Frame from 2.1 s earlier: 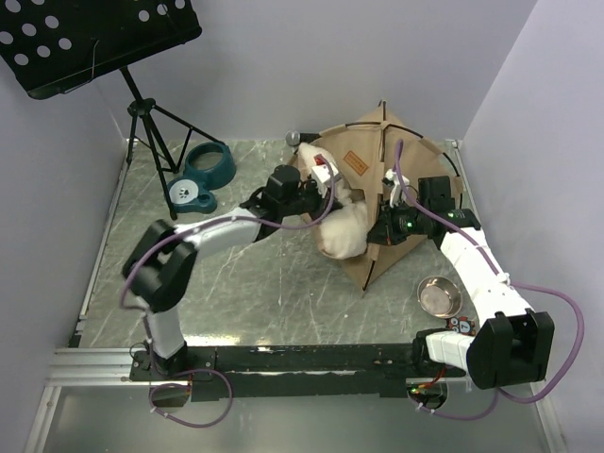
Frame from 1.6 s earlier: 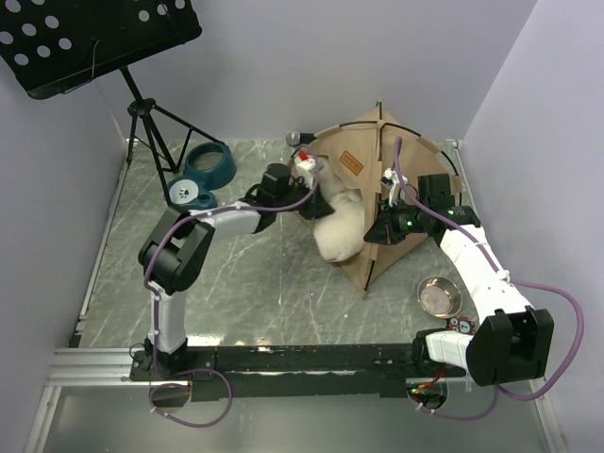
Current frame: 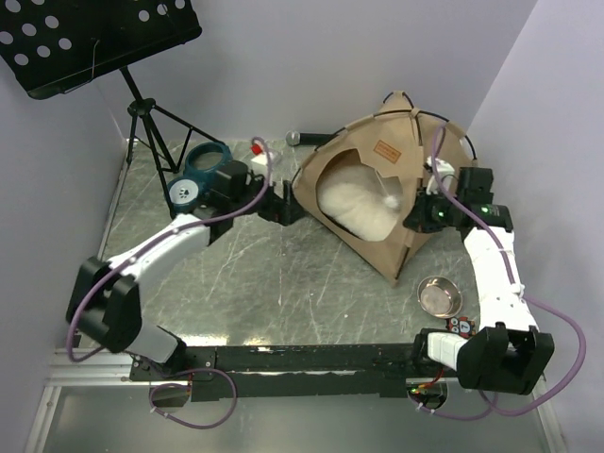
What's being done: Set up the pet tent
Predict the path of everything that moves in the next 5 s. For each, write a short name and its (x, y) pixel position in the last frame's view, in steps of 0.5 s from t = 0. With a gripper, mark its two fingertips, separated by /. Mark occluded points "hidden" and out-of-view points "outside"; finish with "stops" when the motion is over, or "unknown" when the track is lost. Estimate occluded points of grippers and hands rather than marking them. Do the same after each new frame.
white fluffy cushion: (359, 200) (361, 212) (361, 212) (361, 212) (361, 212) (361, 212) (361, 212) (361, 212) (361, 212) (361, 212) (359, 205)
teal pet feeder stand: (202, 176) (203, 179) (208, 189) (230, 212) (209, 246) (222, 241) (219, 236) (224, 233) stops
stainless steel bowl: (440, 296) (440, 296) (440, 296) (440, 296) (440, 296) (440, 296) (440, 296) (440, 296) (440, 296) (439, 295) (430, 279)
robot's left gripper: (284, 202)/(306, 212) (209, 163)/(236, 174) (206, 166)/(224, 182) (247, 196)/(250, 198) (203, 228)/(230, 217) (196, 213)/(211, 238) (203, 237)/(204, 249) (219, 240)/(226, 247) (216, 200)/(237, 212) (213, 187)/(236, 201) (212, 186)/(235, 200)
robot's right gripper: (404, 222)/(407, 222) (411, 233)/(442, 227) (407, 251)/(438, 239) (407, 245)/(437, 233) (404, 239)/(433, 228) (401, 245)/(428, 230) (410, 272)/(439, 250) (419, 285)/(449, 268) (412, 307)/(435, 287) (407, 316)/(421, 296) (420, 293)/(420, 293)

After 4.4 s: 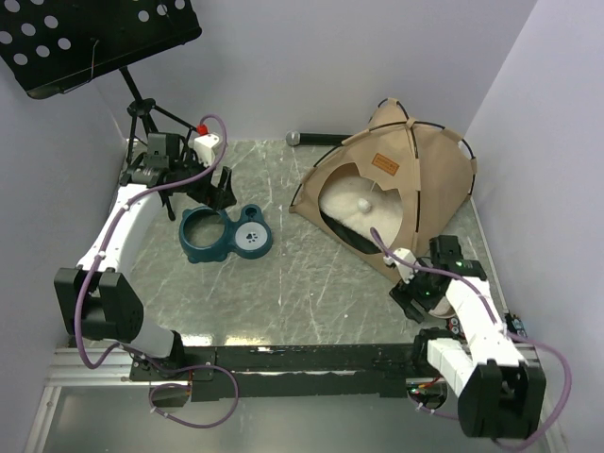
stainless steel bowl: (440, 296) (433, 281) (400, 263) (337, 244) (298, 239) (229, 226) (195, 222) (201, 227) stops
robot's left gripper: (213, 187)/(236, 201) (212, 187)/(235, 201) (214, 181)/(239, 192) (237, 189)/(257, 198) (271, 224)/(284, 234) (227, 213)/(227, 213) (178, 220)/(178, 220) (179, 212)/(197, 217) (169, 197)/(195, 208) (201, 228)/(210, 232) (196, 198)/(221, 208)
robot's right gripper: (407, 316)/(423, 295) (419, 293)/(419, 293) (402, 281)/(402, 281) (340, 263)/(340, 263) (304, 259)/(304, 259) (307, 262)/(301, 225) (324, 249)/(331, 211) (330, 247)/(339, 209) (351, 239)/(370, 207) (354, 243)/(373, 212) (357, 241)/(379, 211)

